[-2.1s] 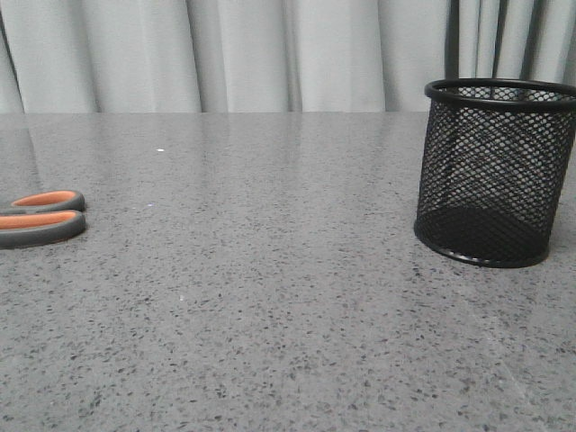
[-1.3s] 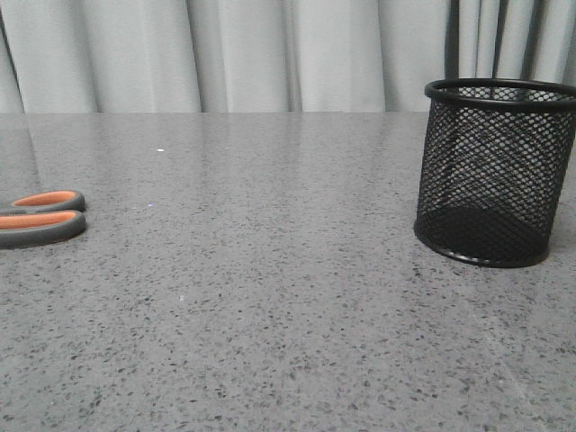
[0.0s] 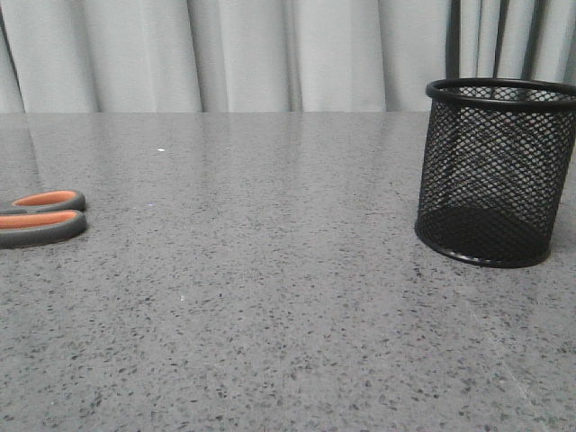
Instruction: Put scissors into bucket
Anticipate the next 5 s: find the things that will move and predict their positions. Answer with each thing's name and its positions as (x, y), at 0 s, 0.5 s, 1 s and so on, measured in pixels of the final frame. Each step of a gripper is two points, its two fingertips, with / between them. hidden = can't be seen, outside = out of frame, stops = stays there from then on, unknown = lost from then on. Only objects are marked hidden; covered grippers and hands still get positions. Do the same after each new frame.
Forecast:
grey and orange scissors: (38, 219) (38, 219) (38, 219) (38, 219) (38, 219) (38, 219) (52, 185) (75, 129) (95, 9) hidden hidden
left gripper: outside outside outside outside outside outside outside (18, 146)/(40, 128) (41, 41)/(61, 25) outside outside

